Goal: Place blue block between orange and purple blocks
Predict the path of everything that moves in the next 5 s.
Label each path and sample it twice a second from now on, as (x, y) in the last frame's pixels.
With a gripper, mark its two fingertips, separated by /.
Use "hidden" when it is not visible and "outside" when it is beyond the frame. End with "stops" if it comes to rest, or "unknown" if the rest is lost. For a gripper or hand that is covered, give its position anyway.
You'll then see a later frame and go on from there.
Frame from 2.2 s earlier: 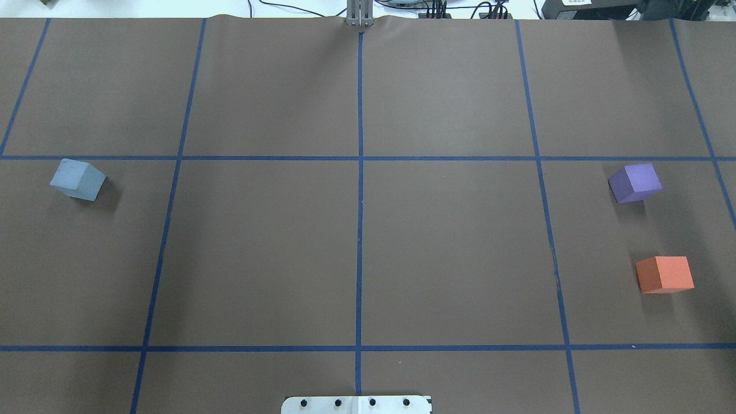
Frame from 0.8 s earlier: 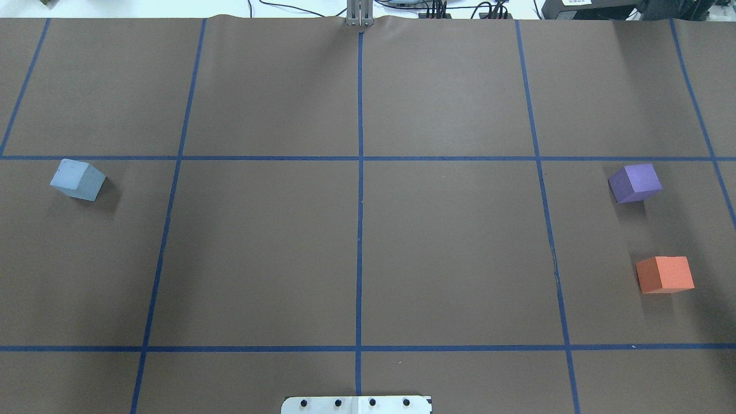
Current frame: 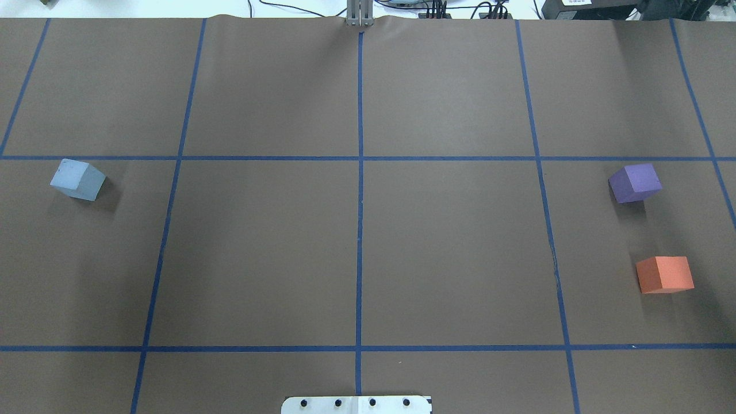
light blue block: (78, 179) (78, 179) (78, 179) (78, 179) (82, 179) (117, 170) (219, 179) (334, 211) (359, 218) stops
robot's left gripper: outside outside/(25, 186) (29, 173)/(68, 182) (47, 171)/(85, 180) (59, 176)/(95, 186) (93, 168)/(116, 172) (203, 175)/(226, 173) (321, 216)/(345, 213) (348, 226)/(379, 223) (340, 218)/(384, 217) (231, 191)/(280, 198)
robot's right gripper: outside outside outside outside outside outside outside outside outside outside (690, 124)/(731, 116)

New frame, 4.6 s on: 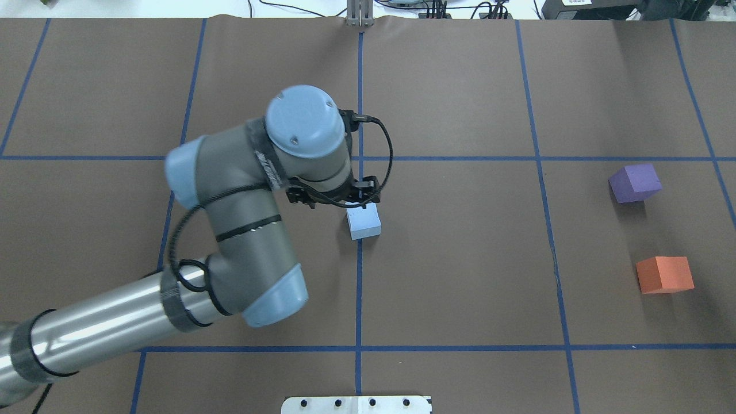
light blue block: (362, 219) (362, 219) (362, 219) (362, 219) (362, 219) (366, 214) (377, 203) (450, 196) (598, 195) (666, 201) (668, 214)
robot's left gripper: (327, 210)/(372, 211) (181, 184)/(230, 194) outside/(39, 170) outside outside outside outside outside outside stops
robot's right gripper: outside (654, 116)/(695, 109) (503, 131)/(549, 126) (391, 168)/(439, 161) (343, 184)/(387, 175) (342, 204)/(381, 194) (352, 196)/(378, 190) (439, 149)/(465, 147) (591, 163)/(618, 162) (658, 194)/(684, 194) (656, 203)/(682, 203)

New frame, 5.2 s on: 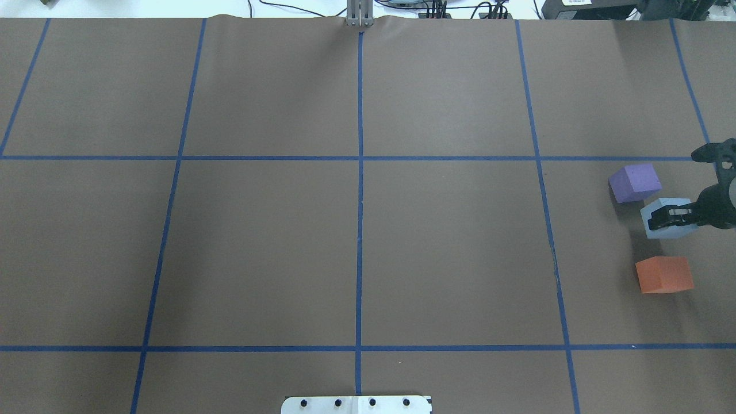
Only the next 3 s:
light blue block: (669, 219) (662, 224) (657, 228) stops
robot's right gripper: (651, 207)/(676, 207) (641, 217)/(666, 216) (634, 216)/(670, 214) (648, 201)/(689, 198) outside outside outside

